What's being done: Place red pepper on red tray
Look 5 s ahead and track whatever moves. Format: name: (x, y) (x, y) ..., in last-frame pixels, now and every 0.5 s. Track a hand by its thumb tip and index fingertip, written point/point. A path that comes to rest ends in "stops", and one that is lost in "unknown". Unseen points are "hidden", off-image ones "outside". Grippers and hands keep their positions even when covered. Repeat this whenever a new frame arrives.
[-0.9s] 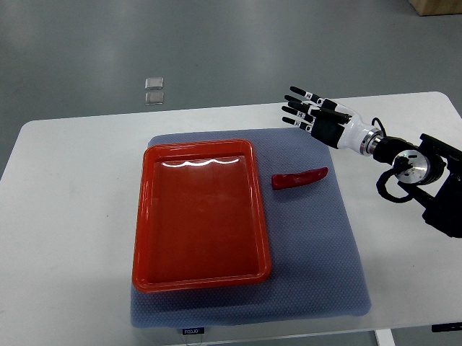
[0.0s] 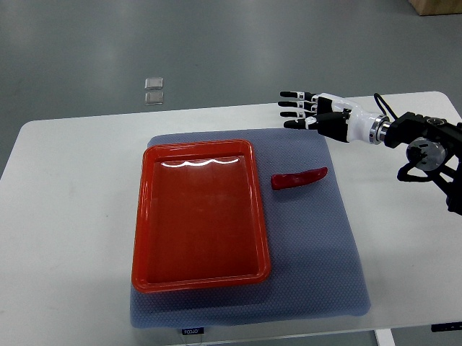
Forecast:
red pepper: (298, 179) (298, 179) (298, 179) (298, 179) (296, 176) (295, 171) (279, 155) (218, 177) (197, 196) (203, 205) (205, 207)
five-fingered robot hand: (285, 125)/(281, 94) (293, 149)/(275, 115) (302, 174)/(269, 136) (304, 190)/(275, 154) (302, 186)/(283, 167) (300, 180)/(285, 165) (285, 163)/(270, 149) (225, 183)/(209, 170) (205, 201)/(184, 187) (207, 192)/(186, 163) (226, 142)/(219, 109)

